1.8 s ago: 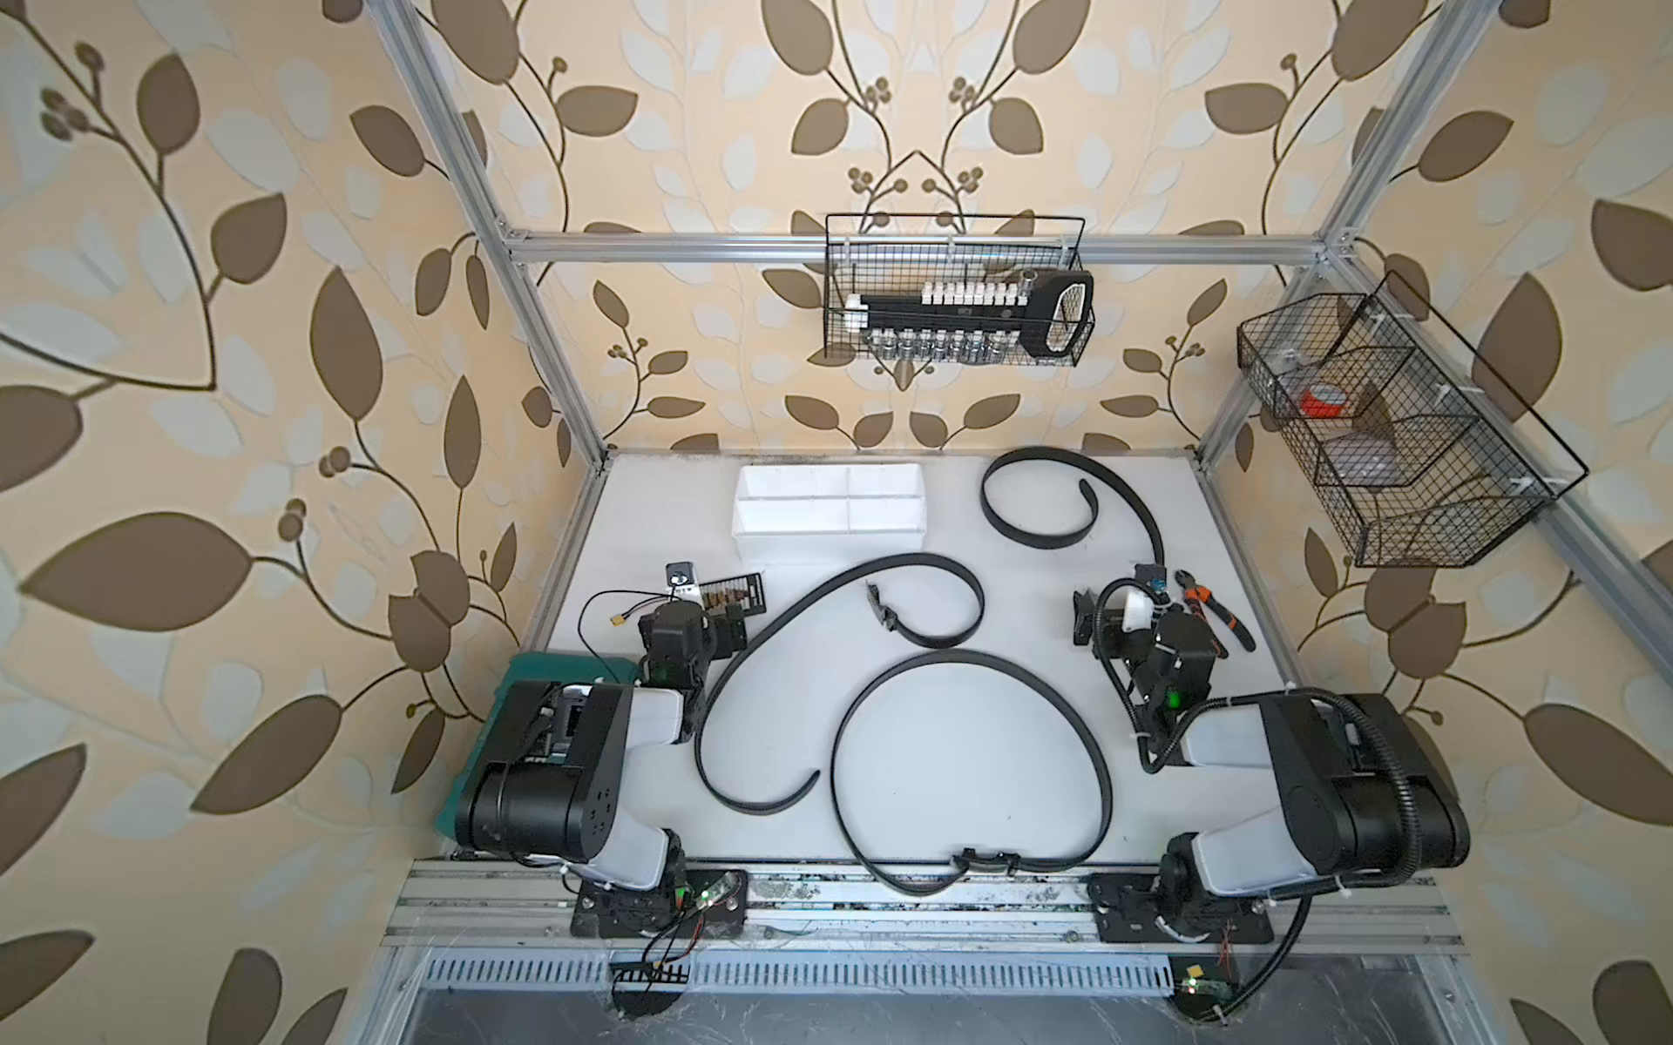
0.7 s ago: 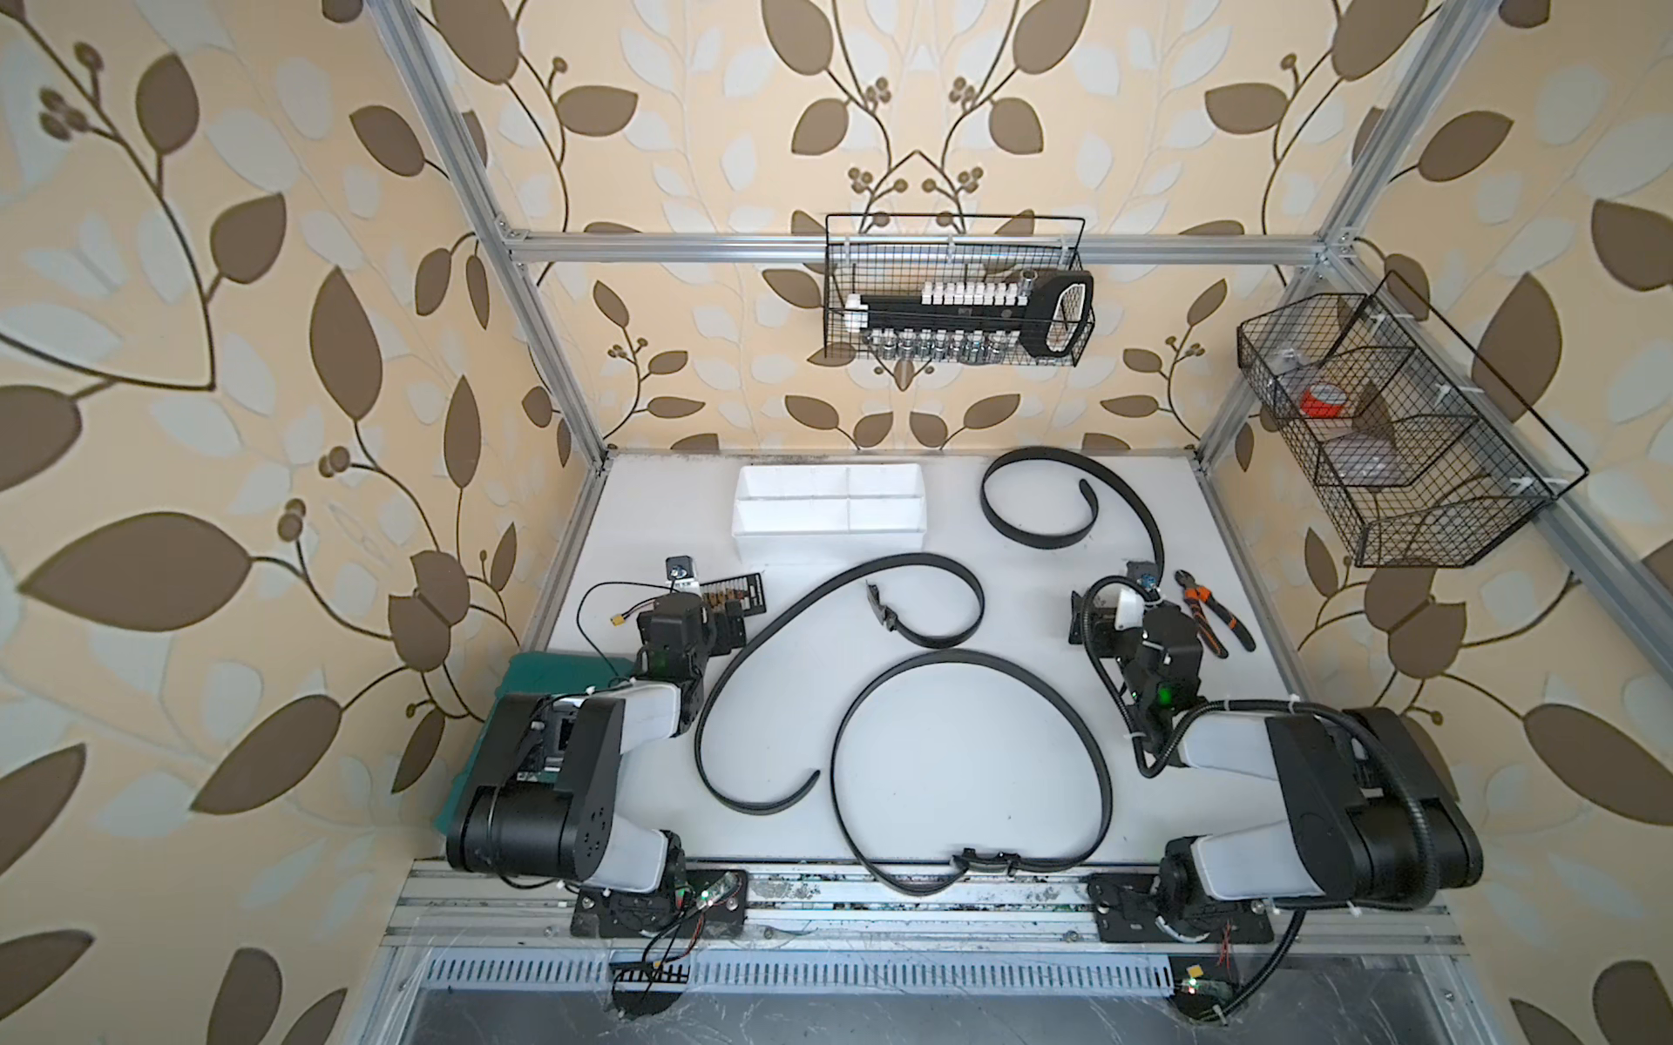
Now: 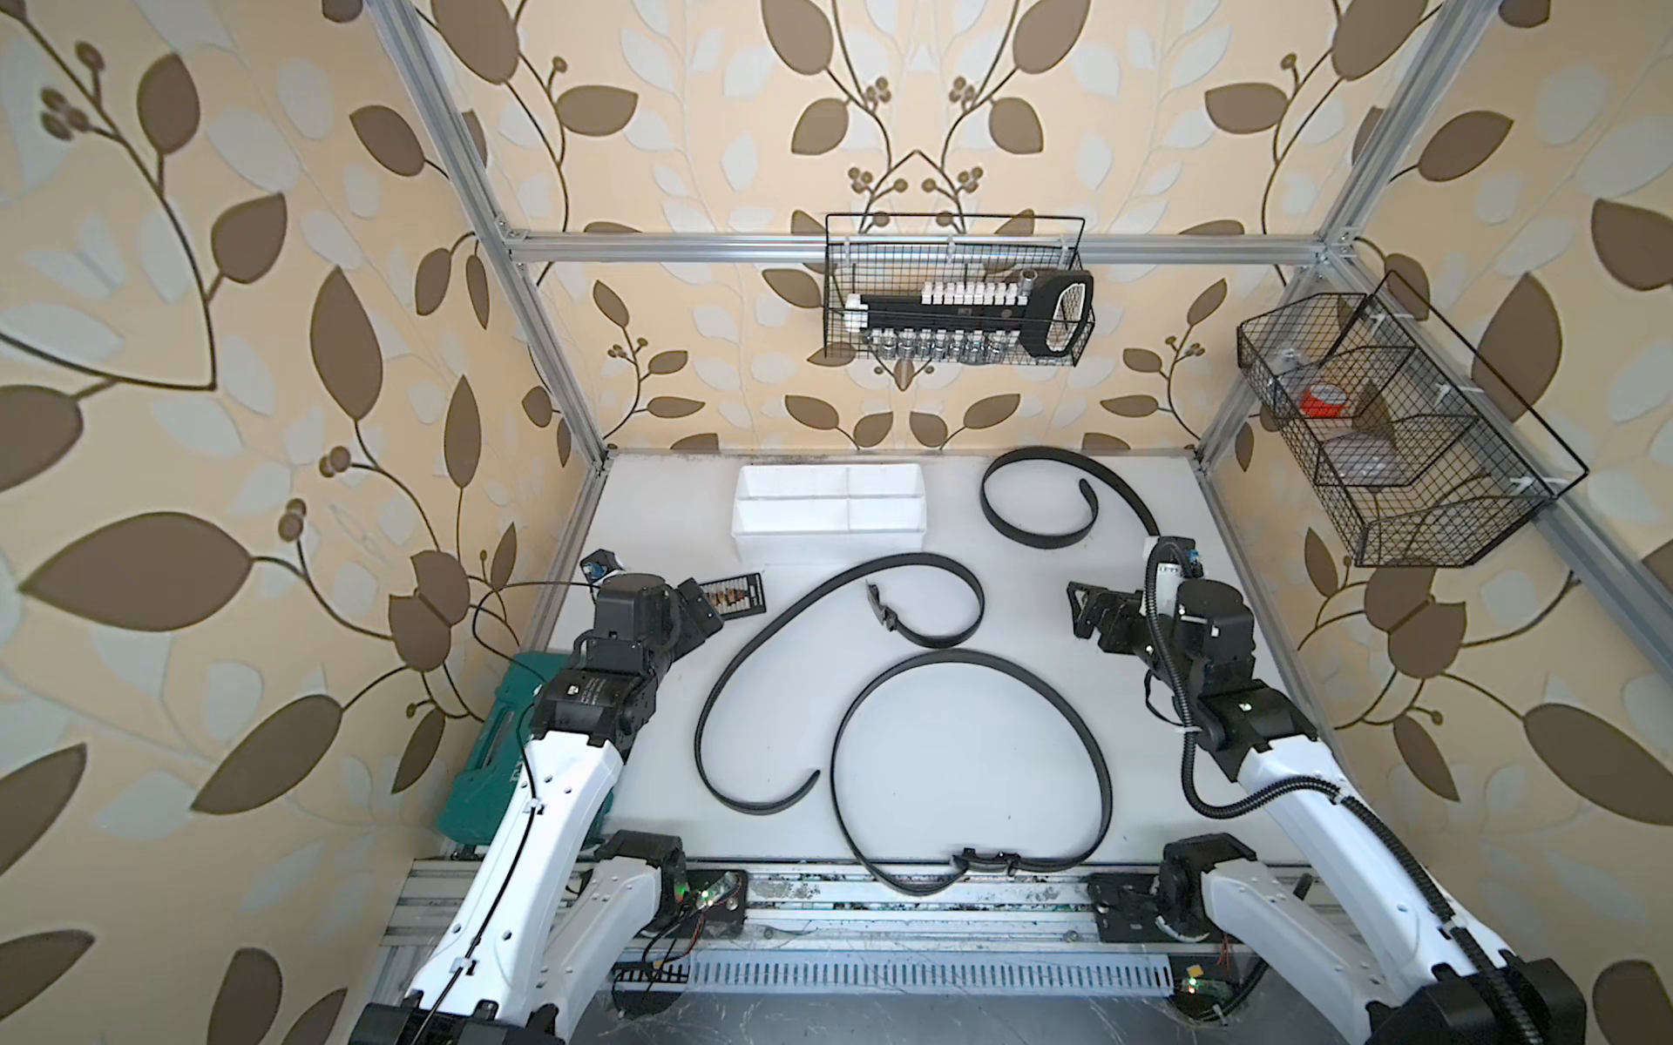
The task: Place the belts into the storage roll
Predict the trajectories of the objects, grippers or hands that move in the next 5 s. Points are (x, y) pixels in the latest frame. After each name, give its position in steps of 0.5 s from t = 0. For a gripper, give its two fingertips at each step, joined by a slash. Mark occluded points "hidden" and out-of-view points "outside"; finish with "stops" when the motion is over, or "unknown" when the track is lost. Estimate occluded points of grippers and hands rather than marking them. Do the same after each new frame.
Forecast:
black belt with dark buckle: (970, 773) (970, 773) (970, 773) (970, 773) (970, 773) (970, 773) (970, 773) (970, 773) (970, 773) (953, 744) (938, 690)
small black connector board: (719, 598) (719, 598) (719, 598) (716, 598) (678, 600) (648, 601) stops
robot's left gripper: (639, 634)/(701, 594) (734, 609)/(778, 586) (773, 580)/(796, 569) (768, 594)/(790, 585) (711, 590)/(733, 579) (690, 583)/(732, 554) (775, 641)/(837, 626) (837, 724)/(904, 745) (851, 687)/(885, 698) (858, 652)/(869, 653) (825, 643)/(881, 644)
robot's right gripper: (1071, 587)/(1132, 594) (1045, 630)/(1097, 637) (1037, 632)/(1088, 639) (1036, 629)/(1087, 636) (1037, 628)/(1088, 636) (1043, 627)/(1095, 634) (1046, 640)/(1101, 656) (1038, 665)/(1094, 685) (1026, 690)/(1076, 705) (1036, 674)/(1043, 675) (1003, 605)/(1047, 607)

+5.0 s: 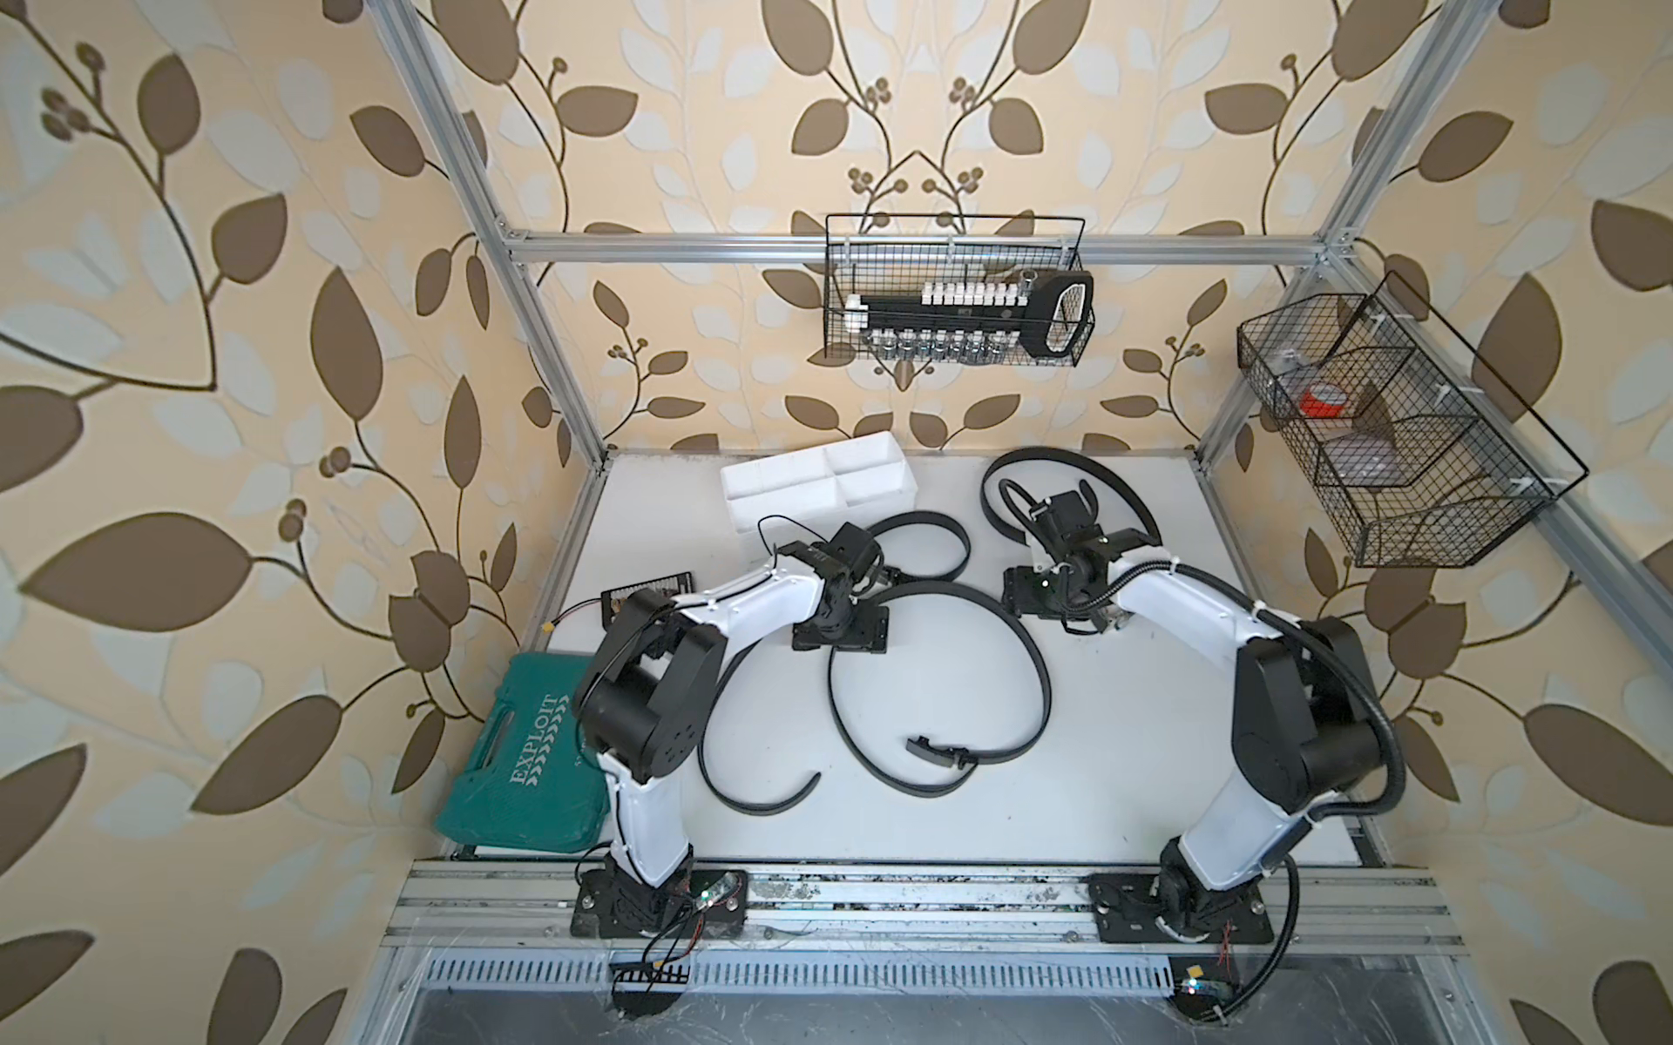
robot's left gripper: (825, 643)/(881, 644) (855, 719)/(915, 757) (902, 741)/(926, 813) (905, 777)/(906, 780) (892, 733)/(893, 736) (892, 666)/(894, 667) (949, 697)/(954, 698) (909, 659)/(970, 683) (907, 618)/(940, 670) (841, 596)/(891, 643) (745, 595)/(809, 614)
robot's right gripper: (1003, 605)/(1047, 607) (1012, 663)/(1069, 671) (1011, 665)/(1068, 674) (1011, 672)/(1070, 681) (1015, 687)/(1030, 688) (1072, 675)/(1078, 676) (1038, 710)/(1051, 712) (1013, 705)/(1062, 712) (999, 688)/(1044, 694) (972, 702)/(975, 702) (940, 658)/(942, 657)

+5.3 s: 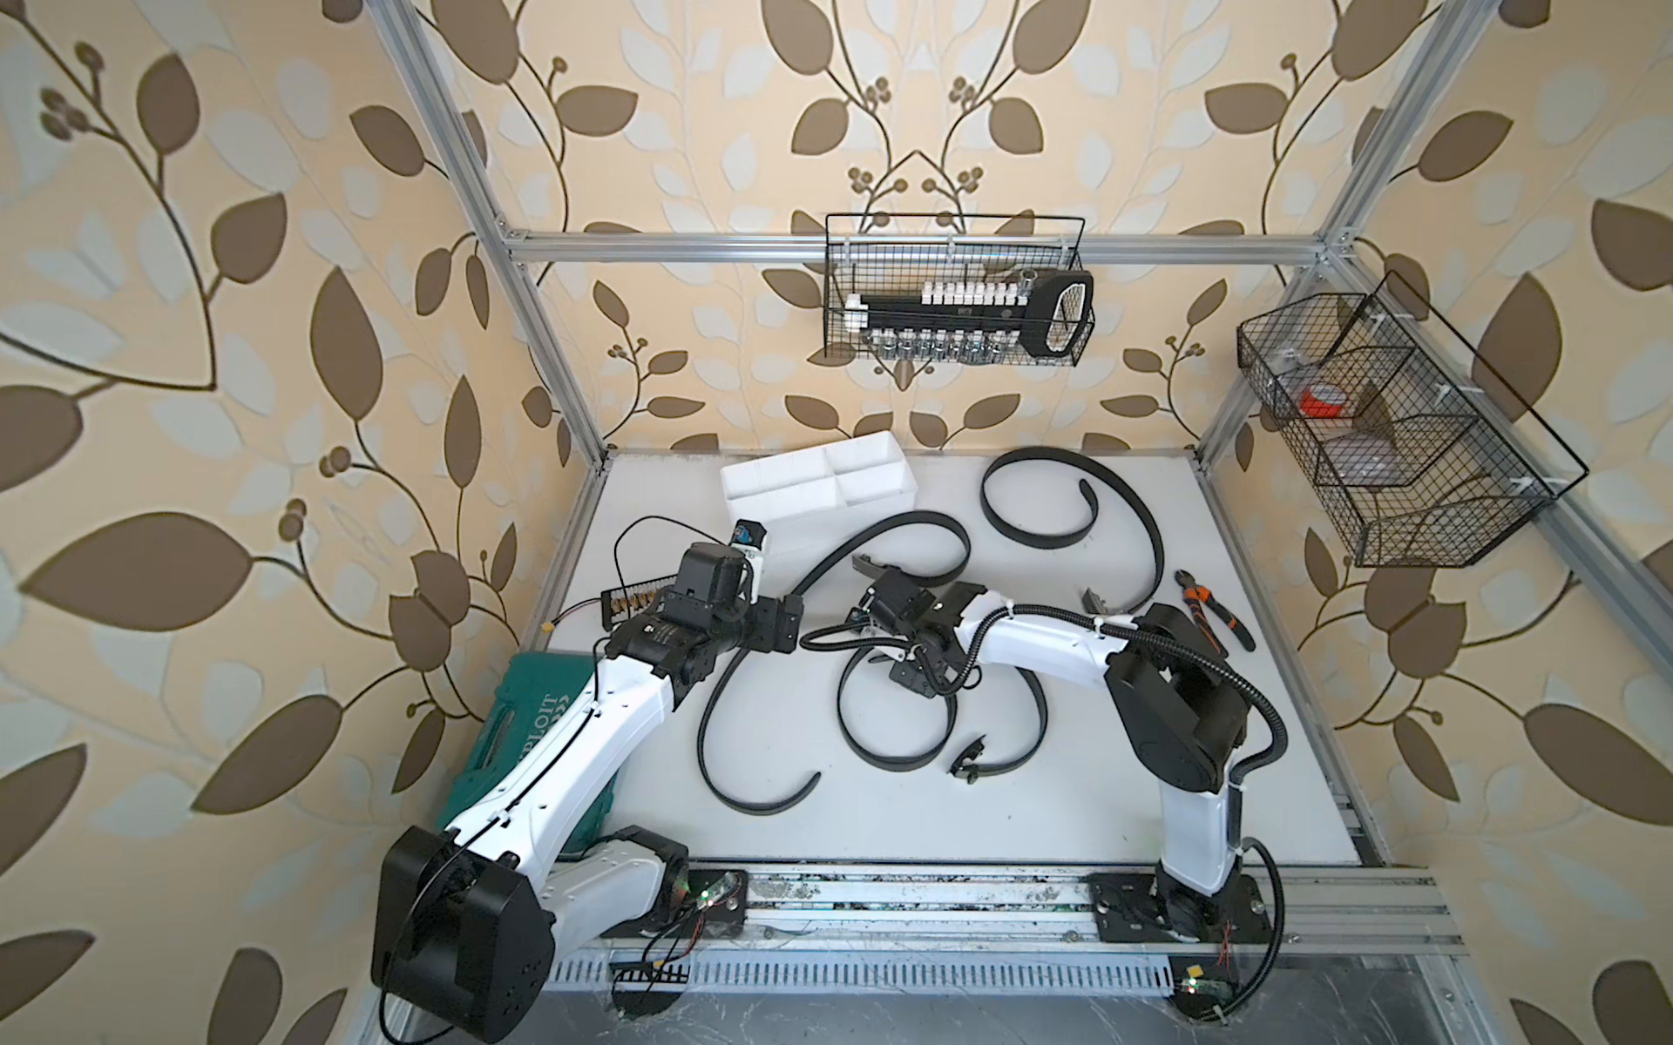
black belt with dark buckle: (941, 698) (938, 698) (938, 698) (938, 698) (938, 698) (949, 705) (954, 700) (967, 666) (960, 691) stops
robot's left gripper: (736, 597)/(801, 611) (775, 600)/(834, 617) (925, 607)/(947, 662) (971, 655)/(967, 701) (972, 662)/(966, 696) (961, 675)/(961, 680) (922, 651)/(923, 653) (912, 625)/(914, 626) (917, 635)/(919, 636) (922, 650)/(925, 650) (933, 663)/(936, 663)
robot's right gripper: (917, 666)/(918, 663) (932, 644)/(980, 598) (1017, 650)/(1073, 658) (1031, 660)/(1077, 684) (1040, 658)/(1083, 686) (1042, 661)/(1081, 686) (1026, 695)/(1061, 711) (1047, 678)/(1048, 679) (1022, 721)/(1024, 722) (990, 678)/(1019, 677) (944, 681)/(961, 674)

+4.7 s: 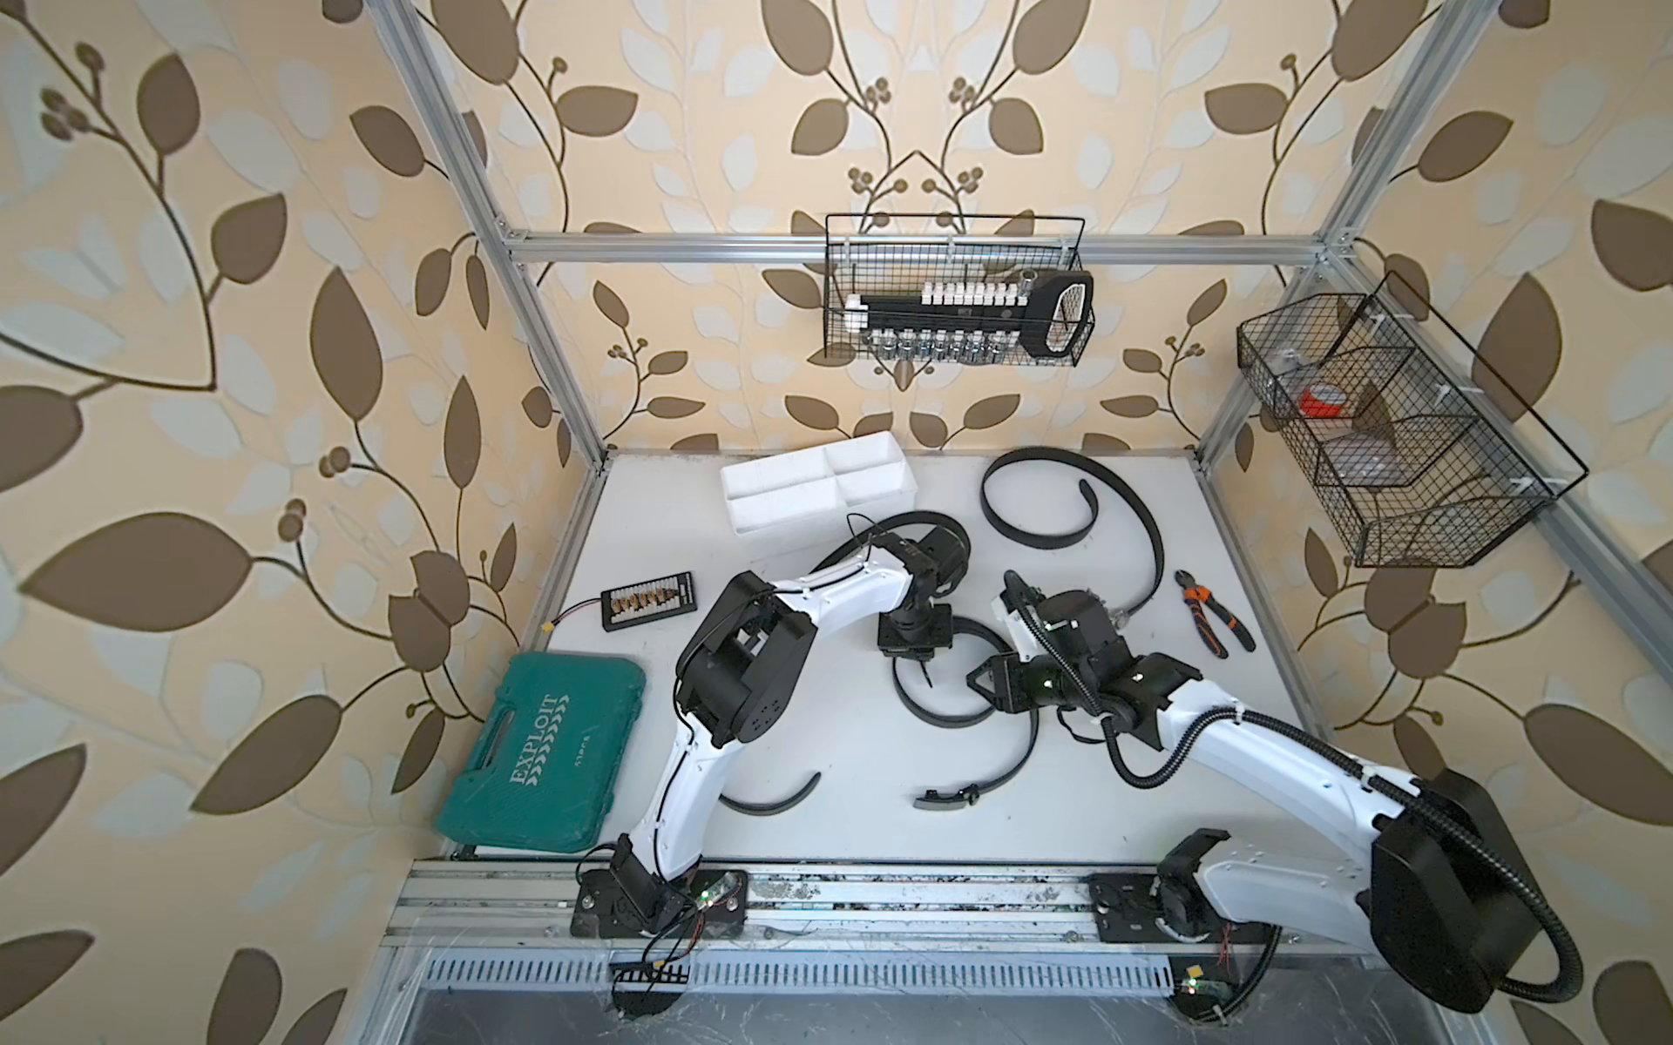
black belt with dark buckle: (965, 700) (965, 700) (965, 700) (965, 702) (963, 705) (974, 700) (983, 696) (992, 689) (983, 677) (962, 664) (934, 672)
robot's left gripper: (925, 658)/(928, 658) (936, 665)/(939, 665) (938, 667)/(941, 667) (936, 665)/(949, 662) (909, 658)/(964, 633) (861, 690)/(909, 666) (914, 751)/(960, 760) (956, 766)/(996, 787) (961, 767)/(978, 778) (920, 767)/(930, 773) (825, 711)/(835, 711)
robot's right gripper: (969, 680)/(989, 676) (938, 686)/(955, 678) (934, 680)/(945, 675) (941, 676)/(942, 675) (952, 681)/(953, 681) (965, 673)/(967, 673) (971, 665)/(972, 665) (978, 662)/(979, 662) (987, 663)/(988, 663) (990, 668)/(991, 668) (955, 690)/(957, 689)

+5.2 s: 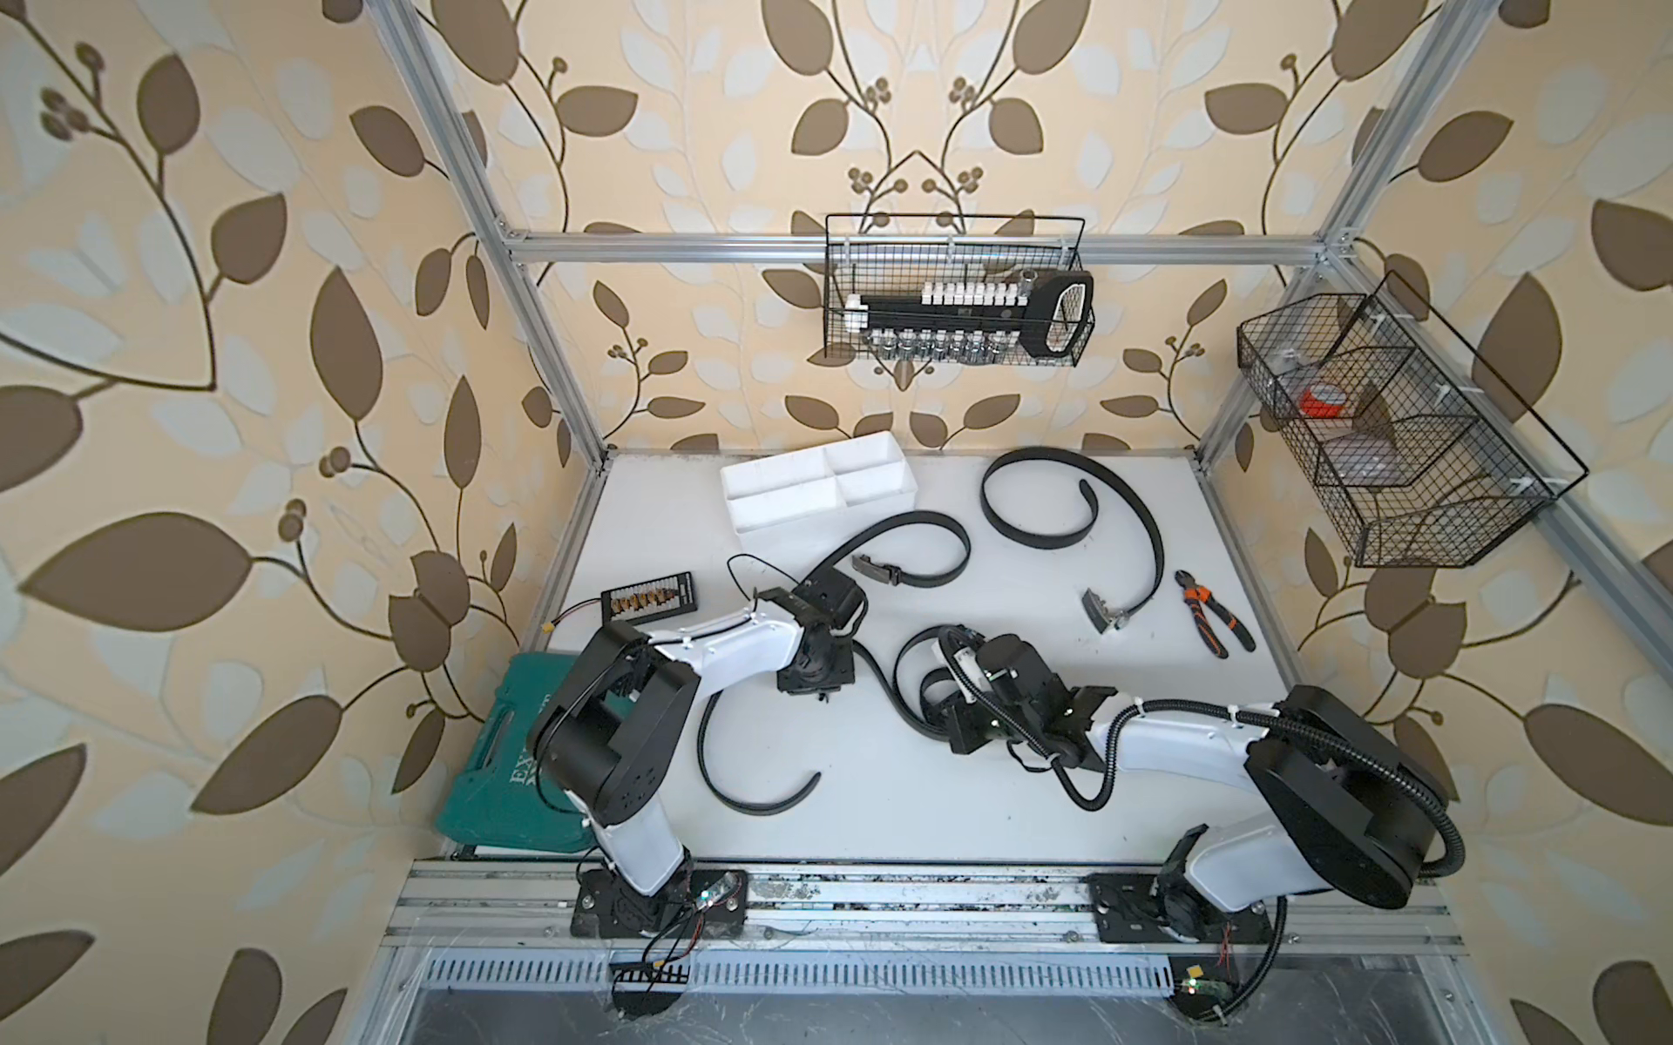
black belt with dark buckle: (920, 682) (904, 726) (922, 720) (934, 728) (915, 734) (915, 734) (915, 734) (915, 734) (912, 731) (928, 708) (934, 704)
robot's left gripper: (821, 683)/(830, 682) (881, 637)/(890, 635) (963, 634)/(971, 634) (980, 635)/(1028, 637) (925, 585)/(980, 576) (812, 695)/(863, 682) (841, 702)/(862, 695) (849, 721)/(865, 716) (860, 726)/(862, 725) (902, 658)/(904, 658) (930, 634)/(932, 634)
robot's right gripper: (931, 716)/(932, 716) (891, 775)/(891, 774) (888, 774)/(888, 773) (889, 771)/(889, 769) (888, 767)/(888, 766) (888, 766)/(888, 765) (888, 765)/(889, 764) (892, 758)/(893, 757) (894, 758)/(895, 757) (900, 765)/(901, 763) (885, 773)/(886, 772)

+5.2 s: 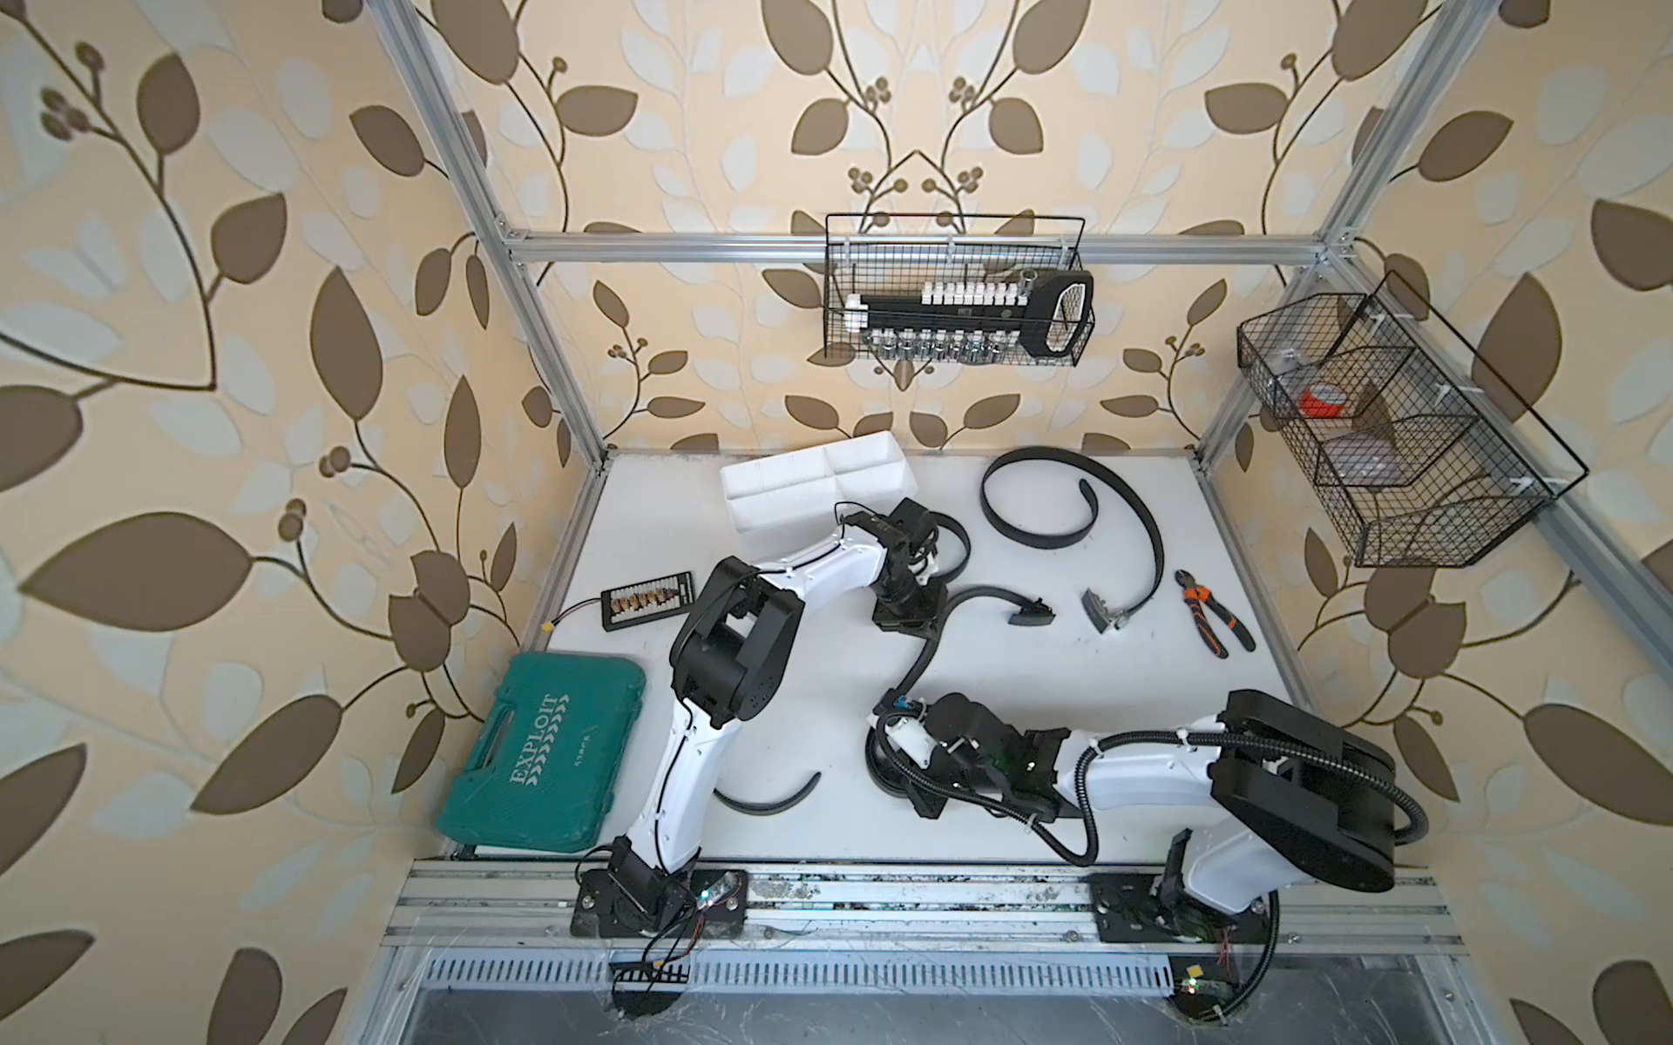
black belt with dark buckle: (936, 703) (925, 711) (904, 726) (899, 729) (899, 729) (912, 727) (930, 721) (944, 714) (939, 722) (925, 736) (915, 739)
robot's left gripper: (937, 636)/(939, 636) (924, 642)/(934, 642) (779, 637)/(835, 617) (810, 732)/(859, 713) (836, 752)/(872, 741) (858, 750)/(884, 745) (870, 756)/(880, 756) (907, 719)/(915, 719) (889, 736)/(897, 737) (877, 749)/(885, 749) (852, 747)/(861, 748)
robot's right gripper: (883, 772)/(883, 771) (875, 765)/(876, 764) (870, 763)/(871, 762) (870, 763)/(871, 762) (870, 763)/(871, 762) (871, 764)/(872, 763) (881, 777)/(906, 745) (912, 719)/(952, 687) (901, 754)/(927, 724) (878, 759)/(897, 730) (935, 696)/(973, 671)

